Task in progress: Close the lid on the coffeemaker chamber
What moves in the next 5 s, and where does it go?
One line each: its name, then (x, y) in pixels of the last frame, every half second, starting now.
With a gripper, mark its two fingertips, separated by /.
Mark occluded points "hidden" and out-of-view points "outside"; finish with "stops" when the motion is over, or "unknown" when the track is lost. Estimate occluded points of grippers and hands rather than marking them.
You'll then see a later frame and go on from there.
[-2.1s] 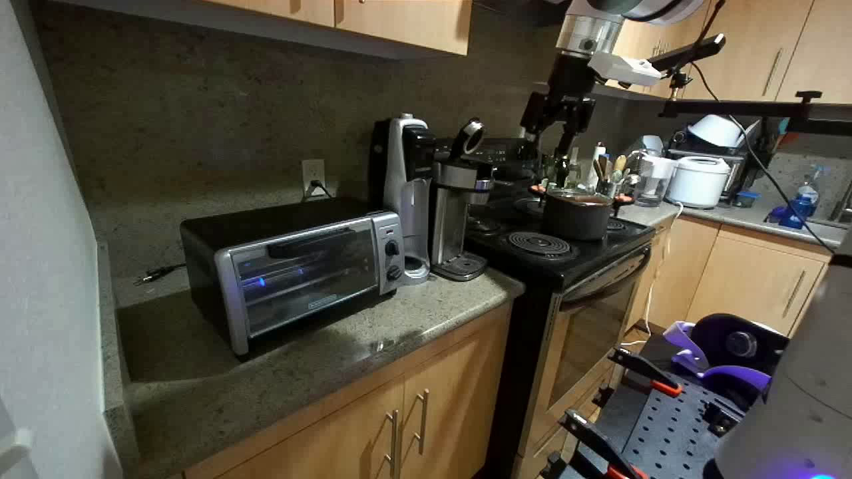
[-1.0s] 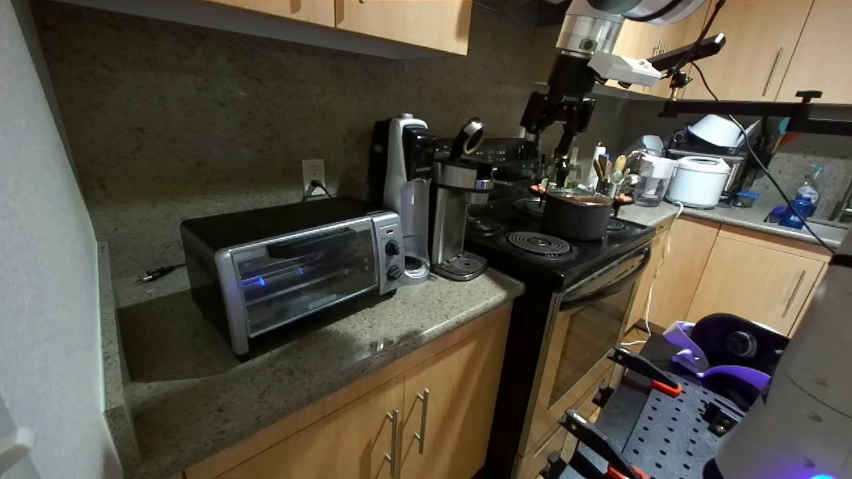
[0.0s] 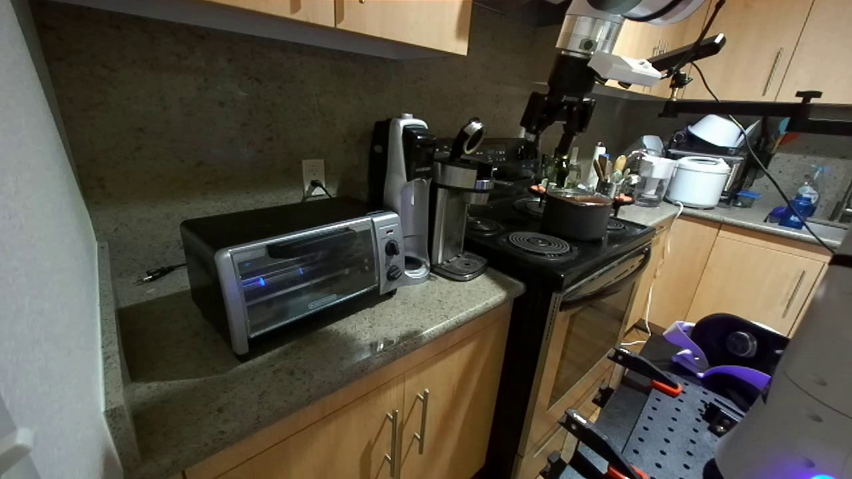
gripper: (559, 153)/(529, 153) (559, 153)/(529, 153) (559, 153)/(529, 153) (559, 153)/(529, 153) (558, 153)/(528, 153) (552, 144)/(522, 143) (546, 138)/(516, 137) (537, 136)/(506, 135) (525, 116)/(494, 109) (515, 94)/(484, 84) (510, 94)/(479, 84)

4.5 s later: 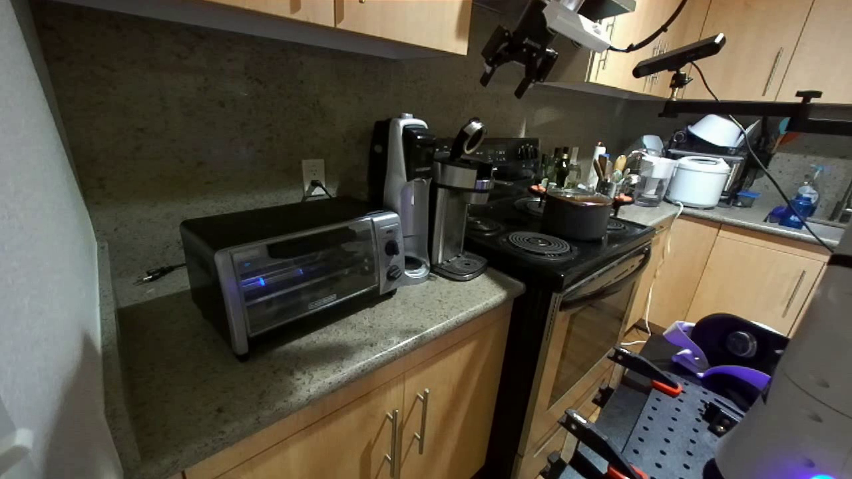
gripper: (515, 95)/(484, 85) (510, 94)/(479, 83) (507, 96)/(476, 86) (500, 88)/(469, 79) (492, 87)/(462, 80) (486, 92)/(457, 85) (483, 92)/(454, 85) (482, 97)/(454, 92) (473, 104)/(459, 101) (468, 106)/(468, 106) (468, 109)/(468, 109)

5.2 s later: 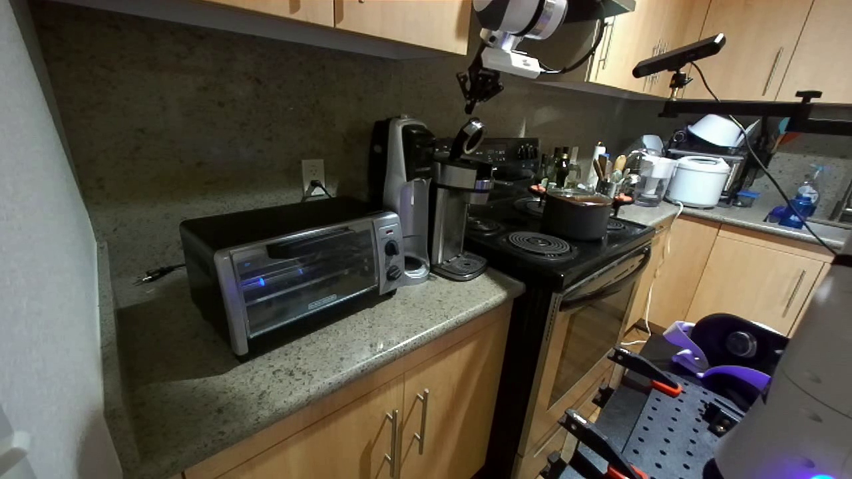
black and silver coffeemaker lid: (467, 138) (467, 138) (467, 138) (467, 139) (468, 140) (469, 141) (471, 144) (473, 147) (472, 154) (471, 162) (471, 162)
gripper: (468, 111)/(468, 111) (471, 121)/(470, 121) (472, 123)/(471, 123) (473, 122)/(472, 122) (474, 123)/(473, 123) (476, 125)/(476, 125) (480, 129)/(479, 129) (486, 133)/(485, 133) (492, 136)/(492, 137) (495, 143)/(495, 143) (500, 142)/(487, 143)

